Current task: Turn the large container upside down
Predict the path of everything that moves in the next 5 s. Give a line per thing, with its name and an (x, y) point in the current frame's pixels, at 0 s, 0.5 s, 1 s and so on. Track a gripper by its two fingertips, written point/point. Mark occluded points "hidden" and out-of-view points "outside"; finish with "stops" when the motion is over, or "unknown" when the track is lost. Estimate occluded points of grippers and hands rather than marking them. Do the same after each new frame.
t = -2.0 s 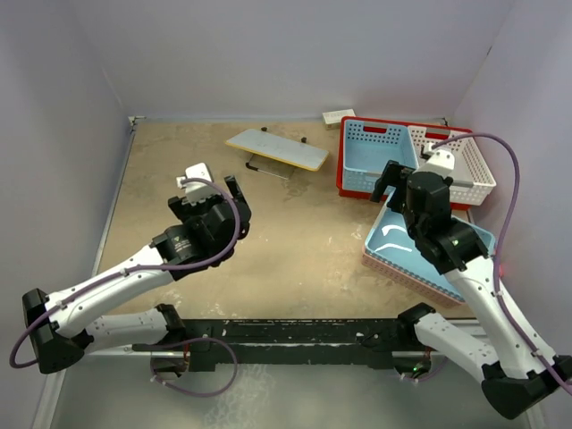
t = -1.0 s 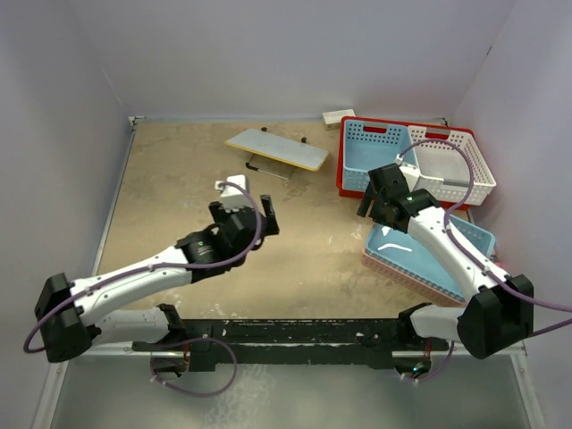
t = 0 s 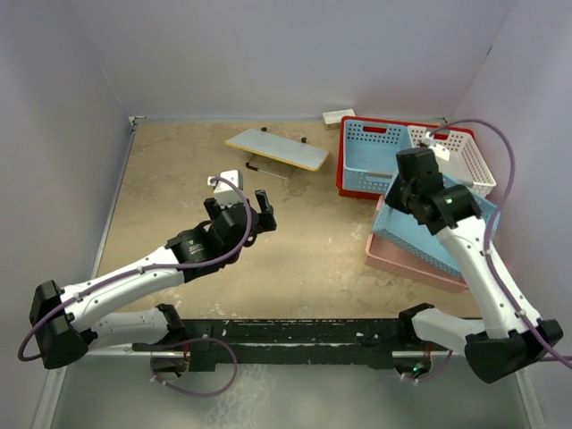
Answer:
light blue perforated basket A: (434, 225) (402, 140) (314, 148) (241, 191) (227, 235) (242, 243) (251, 248) (259, 255) (253, 251) (213, 227) (213, 227)
robot's left gripper: (238, 211)/(271, 207) (198, 196)/(230, 183) (163, 201)/(189, 176) (133, 196)/(153, 165) (140, 192)/(163, 163) (164, 186)/(192, 162) (189, 187)/(219, 171) (200, 195)/(233, 187) (204, 198)/(236, 191) (202, 202)/(234, 194) (230, 222)/(261, 223)
robot's right gripper: (392, 196)/(395, 198) (390, 127)/(393, 128) (268, 154)/(269, 154) (245, 190)/(245, 190) (239, 212)/(239, 214) (270, 205)/(275, 218) (286, 205)/(311, 209) (316, 239)/(344, 235) (291, 261)/(316, 250) (254, 227)/(278, 219) (323, 226)/(354, 225)

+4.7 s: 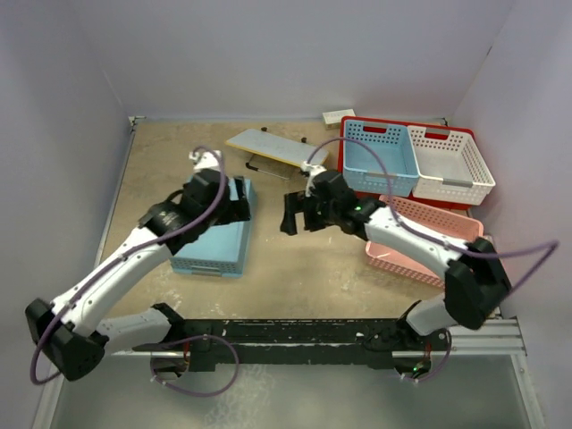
light blue perforated basket A: (213, 227) (213, 227) (169, 210) (165, 209) (162, 191) (159, 172) (157, 163) stops
pink perforated basket: (424, 243) (424, 243) (424, 243) (424, 243) (424, 243) (424, 243) (424, 243) (424, 243) (424, 243) (394, 232) (318, 222)
robot's left gripper: (215, 210)/(248, 206) (222, 225)/(249, 227) (174, 210)/(199, 204) (178, 217)/(206, 205) (171, 253)/(196, 237) (164, 215)/(189, 203) (161, 187)/(187, 180) (211, 195)/(241, 194) (238, 213)/(266, 213) (229, 201)/(258, 199) (193, 163)/(227, 153)
robot's right gripper: (283, 227)/(309, 220) (325, 229)/(356, 228) (324, 231)/(354, 231) (325, 230)/(356, 230) (321, 232)/(351, 231) (324, 231)/(354, 230) (333, 231)/(364, 231) (371, 208)/(407, 214) (357, 233)/(389, 236) (348, 240)/(349, 241) (293, 236)/(294, 236)

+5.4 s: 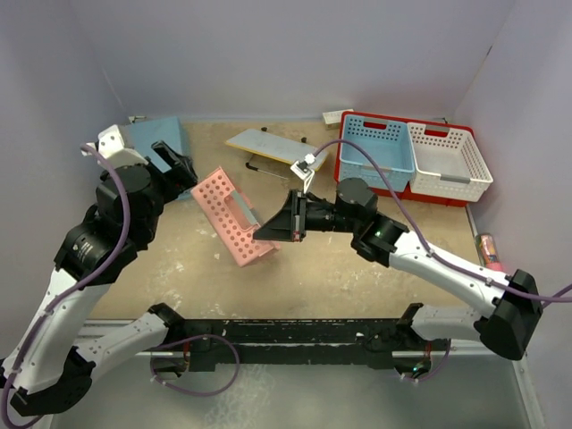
light blue perforated basket A: (156, 163) (156, 163) (156, 163) (156, 163) (156, 163) (156, 163) (147, 163) (139, 163) stops
pink perforated basket: (235, 216) (276, 213) (274, 248) (274, 253) (275, 257) (275, 257) (275, 257) (265, 257) (237, 257) stops
robot's left gripper: (157, 173)/(190, 157) (173, 176)/(206, 162) (184, 181)/(217, 169) (195, 192)/(227, 183) (185, 207)/(212, 194) (198, 186)/(222, 175) (162, 190)/(185, 176) (182, 170)/(209, 158) (169, 189)/(196, 173) (170, 245)/(194, 224) (184, 273)/(203, 249)
robot's right gripper: (254, 233)/(255, 233) (299, 226)/(299, 226) (322, 259)/(330, 268) (331, 259)/(353, 263) (327, 264)/(348, 263) (328, 260)/(349, 258) (327, 259)/(348, 258) (309, 280)/(325, 277) (247, 291)/(258, 279) (290, 228)/(312, 225) (273, 232)/(291, 235)

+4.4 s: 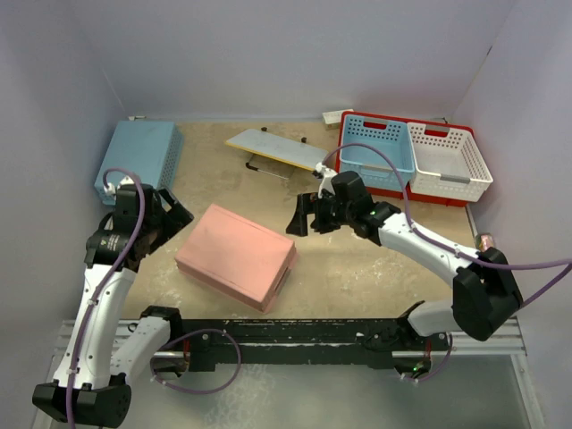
pink perforated basket: (236, 257) (238, 255) (239, 253) (240, 252) (222, 234) (209, 220) (210, 220) (210, 220) (212, 219) (214, 218) (217, 213)
robot's left gripper: (166, 235)/(191, 215) (181, 272)/(201, 249) (194, 250)/(212, 228) (174, 194)/(200, 179) (170, 210)/(198, 195) (169, 227)/(197, 212) (171, 265)/(195, 247) (181, 267)/(191, 254) (186, 251)/(194, 239) (172, 210)/(185, 196) (177, 216)/(192, 201)
robot's right gripper: (286, 232)/(308, 227) (274, 232)/(293, 235) (276, 261)/(292, 259) (290, 283)/(308, 271) (270, 269)/(294, 260) (262, 250)/(287, 244) (297, 260)/(325, 253) (295, 254)/(324, 247) (299, 256)/(327, 249) (281, 267)/(306, 255) (247, 254)/(270, 239)

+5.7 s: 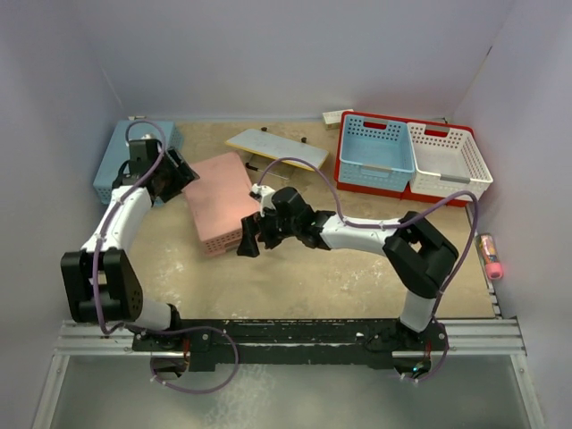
pink perforated basket: (221, 204) (220, 204) (209, 204) (206, 203) (206, 195) (206, 162) (206, 162) (207, 160) stops
light blue perforated basket B: (376, 153) (376, 153) (376, 153) (376, 153) (376, 153) (376, 153) (376, 153) (376, 153) (379, 148) (385, 137) (374, 126)
robot's left gripper: (181, 189)/(197, 176) (163, 205)/(183, 192) (171, 233)/(192, 219) (193, 263)/(212, 248) (197, 240)/(209, 231) (186, 187)/(198, 177) (195, 193)/(211, 184) (199, 198)/(214, 191) (193, 178)/(211, 170) (177, 194)/(196, 185) (178, 198)/(199, 189)
robot's right gripper: (239, 252)/(258, 239) (255, 238)/(274, 227) (227, 235)/(243, 226) (292, 229)/(316, 223) (306, 234)/(333, 228) (319, 236)/(347, 230) (341, 215)/(375, 211) (353, 176)/(390, 177) (334, 155)/(365, 155) (347, 158)/(348, 158) (358, 146)/(359, 146)

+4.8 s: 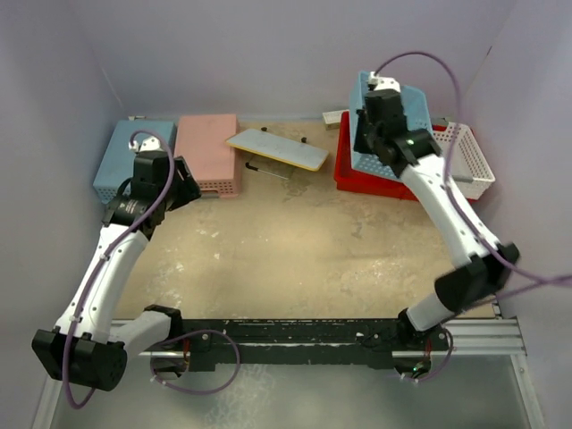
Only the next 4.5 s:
light blue perforated basket B: (390, 129) (317, 184) (262, 248) (261, 259) (272, 251) (273, 252) (273, 254) (253, 260) (230, 262) (200, 263)
robot's left gripper: (178, 196)/(198, 187) (169, 198)/(190, 186) (141, 194)/(161, 176) (130, 172)/(148, 152) (134, 179)/(153, 159) (153, 186)/(173, 171) (160, 196)/(181, 183) (164, 197)/(185, 184) stops
robot's right gripper: (360, 139)/(361, 139) (320, 187)/(320, 186) (296, 260)/(296, 260) (282, 254)/(282, 254) (309, 250)/(310, 261) (312, 236)/(327, 250) (316, 240)/(338, 245) (270, 273)/(287, 270) (254, 255)/(274, 253) (206, 257)/(225, 258)

